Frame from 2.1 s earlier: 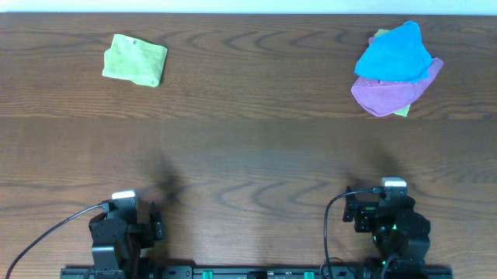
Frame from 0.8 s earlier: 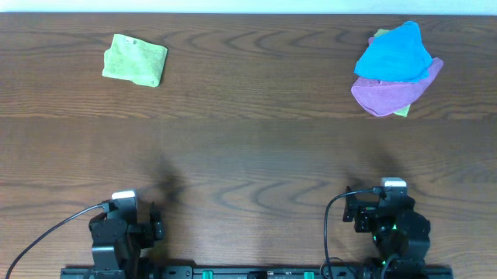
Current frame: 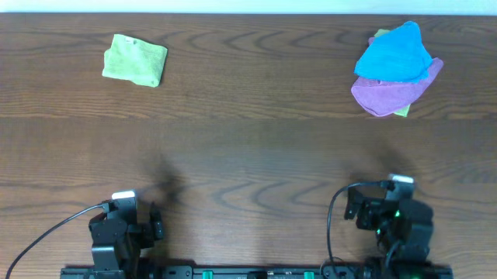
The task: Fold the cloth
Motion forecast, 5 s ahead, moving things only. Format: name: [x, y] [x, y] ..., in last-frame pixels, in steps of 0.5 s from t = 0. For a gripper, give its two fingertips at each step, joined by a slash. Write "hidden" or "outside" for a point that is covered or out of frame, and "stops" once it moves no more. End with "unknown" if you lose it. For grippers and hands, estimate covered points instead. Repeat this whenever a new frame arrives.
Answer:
blue cloth: [394, 57] [394, 57] [394, 57] [394, 57] [394, 57] [393, 57] [396, 49] [381, 55] [338, 105] [299, 180] [253, 215]
robot's right gripper: [352, 187]/[390, 194] [386, 137]/[426, 153] [423, 74]/[462, 94] [410, 51]/[443, 66] [403, 42]/[435, 54] [395, 53]/[418, 62] [409, 46]/[409, 46] [394, 40]/[394, 40] [327, 96]/[327, 96] [301, 175]/[301, 175] [257, 208]/[257, 208]

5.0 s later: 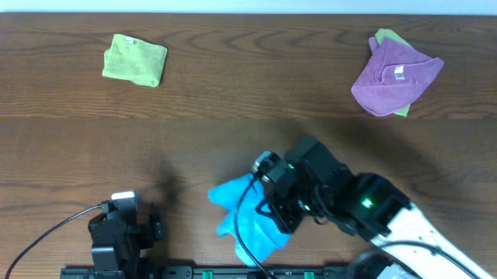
blue cloth: [253, 215] [273, 126] [273, 126] [273, 126] [273, 126] [273, 126] [274, 126] [273, 127] [270, 133] [274, 131] [278, 128]
robot's right gripper: [257, 208]/[257, 208] [288, 102]/[327, 99] [278, 129]/[311, 127] [251, 143]/[276, 137] [248, 151]/[272, 140] [256, 144]/[277, 135] [265, 139]/[269, 137] [271, 136]/[271, 136] [255, 148]/[255, 148] [255, 128]/[255, 128] [338, 92]/[364, 87]

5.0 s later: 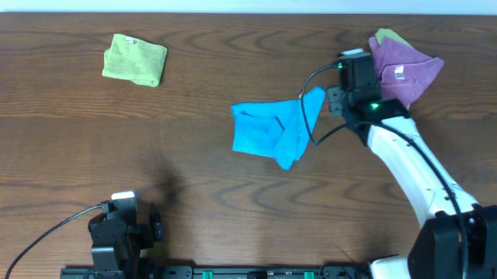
blue cloth: [278, 128] [278, 128] [278, 128] [278, 129] [284, 133] [289, 138] [291, 139] [291, 139] [289, 141] [285, 145] [281, 152]
robot's left gripper: [111, 210]/[152, 206] [111, 210]/[152, 206] [111, 209]/[152, 205] [122, 202]/[162, 202] [129, 187]/[167, 184] [138, 186]/[173, 182] [154, 181]/[186, 176] [150, 156]/[185, 153] [150, 149]/[185, 145] [148, 148]/[184, 145] [140, 144]/[177, 140]
robot's right gripper: [338, 92]/[364, 87] [306, 120]/[331, 116] [281, 134]/[297, 133] [290, 140]/[290, 140] [325, 159]/[334, 160] [320, 151]/[342, 151] [282, 128]/[301, 121] [272, 128]/[289, 120] [276, 131]/[276, 131] [265, 149]/[265, 149] [238, 199]/[244, 191]

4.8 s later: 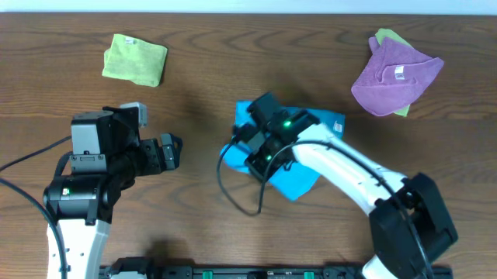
blue cloth: [283, 146] [278, 159] [276, 162] [276, 162] [276, 162] [278, 161] [280, 161] [278, 143] [270, 142] stops
robot's left gripper: [143, 144]/[180, 141] [138, 143]/[176, 139] [148, 163]/[183, 158] [179, 179]/[206, 168] [196, 188]/[219, 177] [221, 185]/[243, 174] [236, 182]/[237, 182] [230, 129]/[230, 129] [220, 127]/[220, 127] stops
robot's right gripper: [251, 174]/[251, 174] [234, 202]/[246, 188] [271, 179]/[289, 170] [285, 195]/[307, 188] [288, 195]/[311, 189] [286, 194]/[310, 189] [287, 194]/[311, 190] [289, 211]/[312, 213] [275, 208]/[294, 213] [268, 212]/[283, 221] [261, 197]/[272, 205]

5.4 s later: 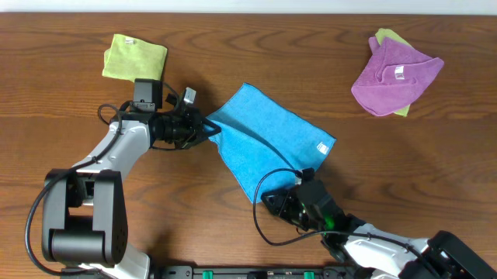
blue cloth: [269, 142] [269, 142] [266, 142] [261, 151] [264, 163] [266, 160] [270, 155] [274, 152] stops
robot's left gripper: [219, 130]/[220, 129] [219, 130]/[220, 129] [216, 128]/[217, 128] [212, 136]/[212, 136] [207, 173]/[207, 173] [210, 151]/[210, 151] [224, 133]/[224, 133] [228, 134]/[229, 134] [232, 134]/[232, 134] [234, 136]/[234, 136] [228, 135]/[238, 132]
robot's right gripper: [263, 197]/[270, 201] [265, 193]/[271, 196] [270, 196]/[270, 196] [273, 205]/[273, 205] [298, 204]/[298, 204] [308, 188]/[308, 188] [313, 179]/[313, 179] [322, 163]/[323, 163] [326, 154]/[327, 155] [326, 150]/[328, 151] [324, 147]/[338, 152]

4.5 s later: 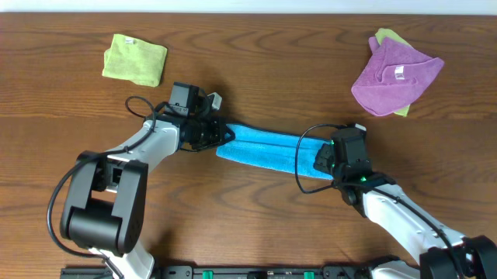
blue cloth: [276, 151] [276, 151] [276, 151] [276, 151] [276, 151] [276, 151] [276, 150] [275, 151] [269, 145] [257, 140] [248, 140]
robot's left gripper: [234, 136]/[234, 136] [228, 135]/[238, 132] [218, 137]/[230, 134] [223, 117]/[225, 116] [234, 132]/[235, 132] [231, 138]/[232, 138] [231, 138]/[232, 138] [231, 142]/[232, 142] [232, 143]/[232, 143] [232, 143]/[233, 143] [228, 131]/[228, 131]
robot's right gripper: [326, 150]/[328, 151] [324, 147]/[338, 152] [323, 146]/[338, 152] [326, 157]/[346, 168] [324, 167]/[343, 183] [318, 167]/[333, 184] [315, 151]/[327, 167] [319, 154]/[319, 154] [305, 125]/[305, 125] [264, 118]/[264, 118] [239, 129]/[239, 129]

